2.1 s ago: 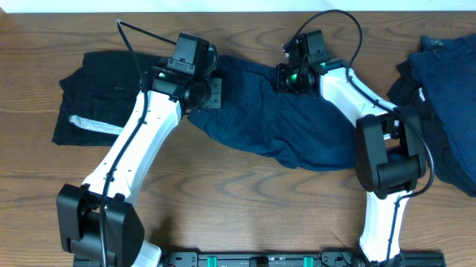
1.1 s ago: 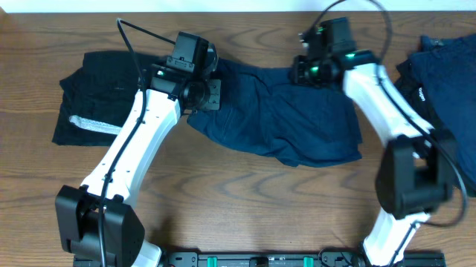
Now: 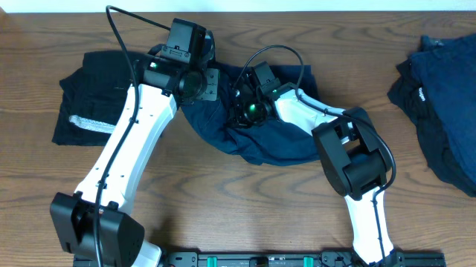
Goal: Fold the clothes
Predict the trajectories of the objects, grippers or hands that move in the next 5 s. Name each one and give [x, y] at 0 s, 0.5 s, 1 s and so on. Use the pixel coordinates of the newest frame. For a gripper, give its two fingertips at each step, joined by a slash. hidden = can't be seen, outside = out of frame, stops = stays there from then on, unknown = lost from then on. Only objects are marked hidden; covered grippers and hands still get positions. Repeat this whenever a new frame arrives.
navy blue shorts: [254, 108] [254, 108] [262, 111] [273, 112] [281, 113] stops
robot's left gripper: [205, 85]/[206, 85] [205, 86]/[206, 86] [222, 90]/[223, 90] [250, 90]/[251, 90] [255, 89]/[256, 89] [270, 89]/[271, 90] [293, 97]/[297, 98] [307, 94]/[311, 95] [256, 74]/[260, 74] [207, 83]/[212, 83] [207, 84]/[211, 84]
robot's right gripper: [222, 124]/[222, 124] [247, 98]/[251, 99] [311, 105]/[315, 106] [318, 121]/[321, 121] [318, 125]/[319, 125] [317, 125]/[319, 125] [317, 125]/[319, 125] [317, 124]/[319, 125] [318, 112]/[333, 114] [308, 101]/[328, 121] [296, 103]/[312, 124]

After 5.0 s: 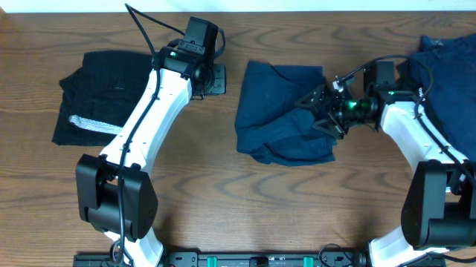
navy blue shorts: [285, 113] [285, 113] [286, 113] [288, 113] [291, 111] [292, 109] [293, 107] [293, 103] [294, 97] [286, 99] [284, 102]
robot's left gripper: [207, 84]/[211, 84] [207, 84]/[211, 84] [210, 84]/[211, 84] [224, 93]/[225, 93] [249, 152]/[250, 152] [263, 142]/[264, 142] [272, 151]/[273, 151] [264, 145]/[265, 145] [259, 130]/[259, 130] [237, 117]/[237, 117] [230, 109]/[230, 109]
robot's right gripper: [296, 103]/[312, 124] [301, 108]/[305, 116] [300, 101]/[300, 101] [305, 102]/[305, 102] [305, 100]/[305, 100] [307, 89]/[307, 89] [303, 90]/[303, 90] [301, 91]/[301, 91] [300, 95]/[300, 95] [303, 92]/[303, 92] [300, 116]/[300, 116]

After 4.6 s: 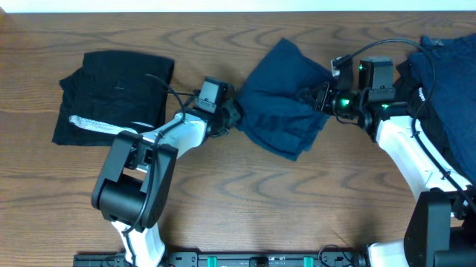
navy blue shorts: [284, 99] [283, 103] [283, 106] [282, 109] [284, 111] [287, 111] [287, 111] [288, 111] [288, 111] [287, 111] [283, 111]
robot's left gripper: [232, 115]/[232, 115] [230, 109]/[231, 108] [227, 85]/[228, 85] [243, 89]/[245, 88] [259, 96]/[261, 95] [257, 124]/[259, 124] [245, 133]/[246, 133] [248, 106]/[249, 106] [289, 126]/[290, 126] [279, 146]/[280, 146] [268, 143]/[269, 143]
robot's right gripper: [304, 98]/[304, 98] [298, 121]/[299, 121] [303, 130]/[303, 130] [289, 149]/[301, 150] [312, 117]/[318, 118] [319, 114]/[324, 115] [312, 122]/[315, 122] [304, 120]/[316, 121] [310, 112]/[332, 113] [317, 112]/[343, 114] [317, 112]/[343, 114]

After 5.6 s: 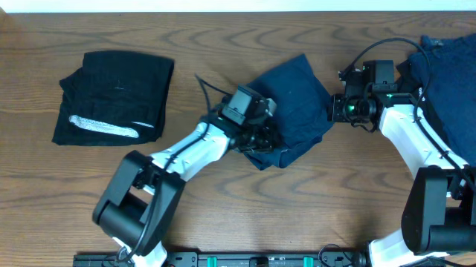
navy blue shorts: [280, 111] [281, 111] [282, 111] [282, 111] [282, 111] [279, 111] [270, 112] [262, 112] [250, 112] [238, 112] [238, 112]
robot's left gripper: [282, 144]/[283, 144] [278, 155]/[278, 155] [269, 130]/[270, 130] [234, 99]/[235, 99] [234, 102]/[235, 102] [238, 104]/[241, 103] [268, 134]/[271, 134] [242, 136]/[245, 135] [197, 114]/[203, 113] [183, 87]/[199, 88] [172, 91]/[204, 99]
robot's right gripper: [328, 108]/[328, 108] [323, 119]/[323, 119] [319, 100]/[319, 100] [307, 53]/[307, 53] [289, 67]/[289, 67] [333, 64]/[351, 72] [347, 77]/[373, 94] stops

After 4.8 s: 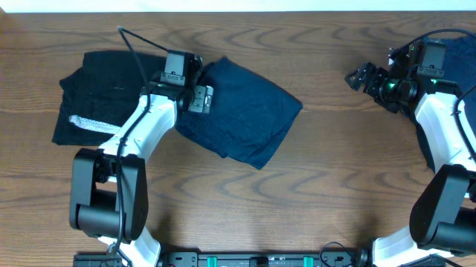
navy blue shorts: [238, 112] [238, 112] [241, 113] [243, 114] [243, 114] [243, 114] [248, 114] [252, 114] stops
robot's left gripper: [173, 92]/[204, 98] [174, 100]/[204, 108] [183, 120]/[212, 126] [184, 117]/[214, 122] [179, 110]/[209, 115] [181, 116]/[211, 121] [193, 123]/[220, 126] [198, 127]/[225, 129] [188, 120]/[218, 121] [193, 125]/[224, 126] [201, 125]/[218, 124]

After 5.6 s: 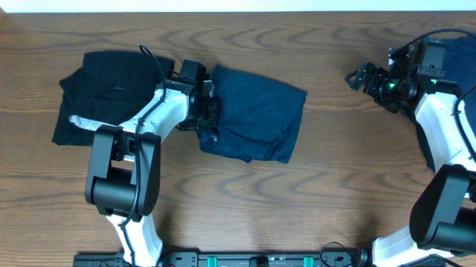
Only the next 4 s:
navy blue shorts: [254, 114] [219, 81] [173, 67] [154, 63] [146, 55] [140, 52] [129, 57] [124, 65] [128, 73]
robot's left gripper: [209, 122]/[211, 122] [190, 91]/[191, 91] [143, 80]/[145, 80] [121, 80]/[123, 80] [125, 70]/[127, 70] [124, 69]/[126, 68] [102, 78]/[104, 77] [89, 85]/[91, 85] [54, 89]/[92, 77]

